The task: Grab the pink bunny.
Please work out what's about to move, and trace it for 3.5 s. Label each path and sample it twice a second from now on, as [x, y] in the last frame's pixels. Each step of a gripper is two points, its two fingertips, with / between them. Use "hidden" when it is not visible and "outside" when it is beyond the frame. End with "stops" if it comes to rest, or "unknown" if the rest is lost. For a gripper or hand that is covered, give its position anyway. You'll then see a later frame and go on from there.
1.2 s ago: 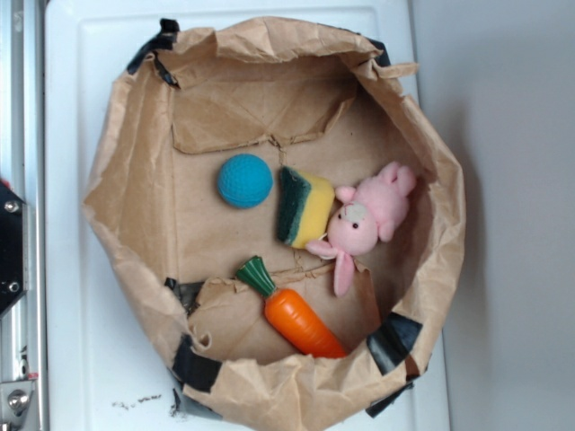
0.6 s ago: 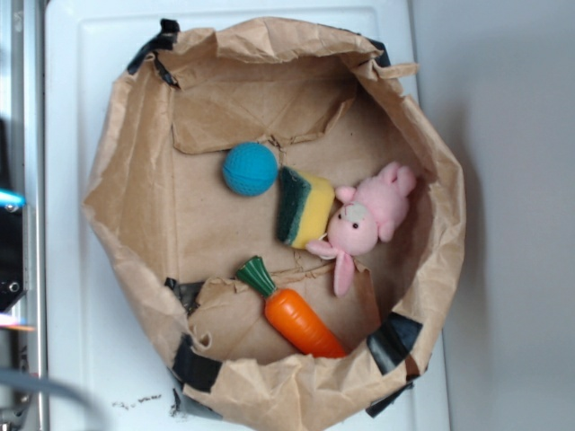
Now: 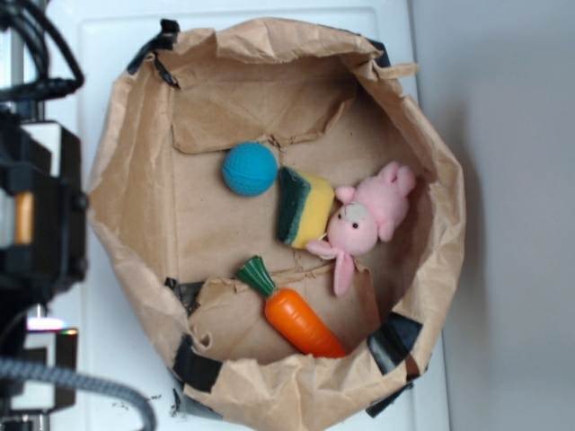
pink plush bunny: [365, 221] [365, 221] [365, 221] [365, 221] [366, 223] [367, 224] [353, 225] [338, 226]
black robot gripper: [72, 184]/[70, 268] [192, 160]/[190, 247] [280, 162]/[277, 245] [355, 184]/[348, 264] [367, 186]/[359, 261] [379, 188]/[370, 257] [364, 196]/[358, 250] [347, 203]/[343, 242]

